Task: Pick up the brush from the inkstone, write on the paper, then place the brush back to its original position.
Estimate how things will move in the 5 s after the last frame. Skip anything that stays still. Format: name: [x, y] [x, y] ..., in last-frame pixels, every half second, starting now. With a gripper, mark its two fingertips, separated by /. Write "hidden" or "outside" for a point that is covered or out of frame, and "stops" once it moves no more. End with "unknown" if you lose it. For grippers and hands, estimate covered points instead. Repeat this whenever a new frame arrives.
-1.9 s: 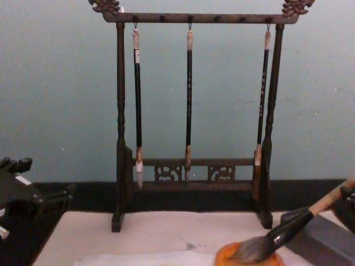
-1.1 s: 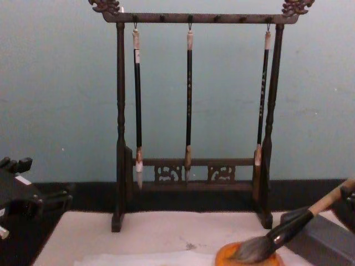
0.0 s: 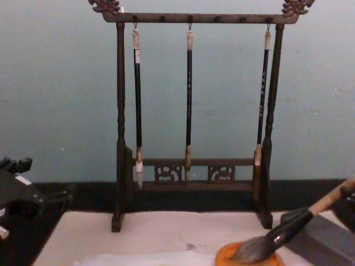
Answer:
large calligraphy brush with wooden handle: [295, 224] [295, 224] [295, 224] [295, 224] [295, 224] [295, 224] [295, 224] [295, 224] [295, 224] [295, 224] [296, 215]
right gripper: [343, 191]/[354, 209] [343, 191]/[354, 209] [340, 192]/[354, 209] [339, 179]/[354, 195] [333, 177]/[354, 194] [320, 175]/[351, 192] [317, 174]/[349, 192] [317, 174]/[348, 191] [324, 179]/[344, 189] [329, 182]/[340, 187] [326, 169]/[336, 173]

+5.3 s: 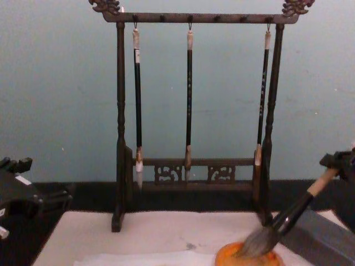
large calligraphy brush with wooden handle: [297, 209] [296, 183] [302, 169] [318, 188] [333, 206] [341, 218] [337, 222] [336, 231] [343, 234] [352, 234] [354, 234]
right gripper: [323, 160]/[333, 165] [316, 131]/[326, 136] [316, 109]/[322, 112] [328, 122]/[329, 128] [340, 136]/[336, 143] [346, 146]/[338, 155] [341, 150]/[333, 161] [339, 158]/[331, 170] [347, 163]/[339, 175] [354, 163]/[347, 175] outside

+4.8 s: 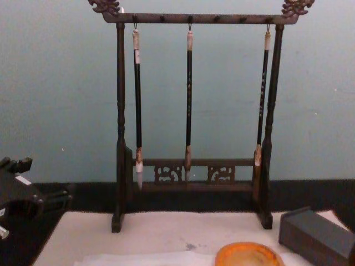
large calligraphy brush with wooden handle: [354, 234] hidden hidden [336, 163] [312, 157] [302, 168] [300, 192] [298, 206] [296, 215] [296, 220] [295, 221]
right gripper: outside outside outside [352, 97]/[343, 103] [329, 98]/[332, 102] [324, 115]/[333, 118] [325, 141]/[337, 145] [326, 157]/[338, 162] [325, 167]/[337, 172] [326, 173]/[338, 177] [325, 176]/[337, 180]

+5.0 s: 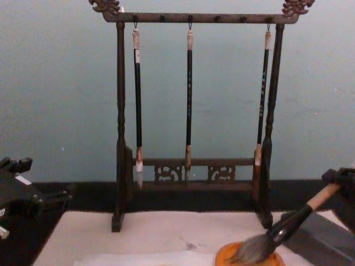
right gripper: [325, 176]/[337, 180] [326, 178]/[338, 183] [322, 173]/[351, 188] [319, 165]/[352, 186] [320, 165]/[352, 185] [329, 168]/[354, 188] [336, 173]/[354, 192] [328, 189]/[354, 209] [325, 200]/[354, 221] [324, 202]/[354, 224] [324, 202]/[354, 224]

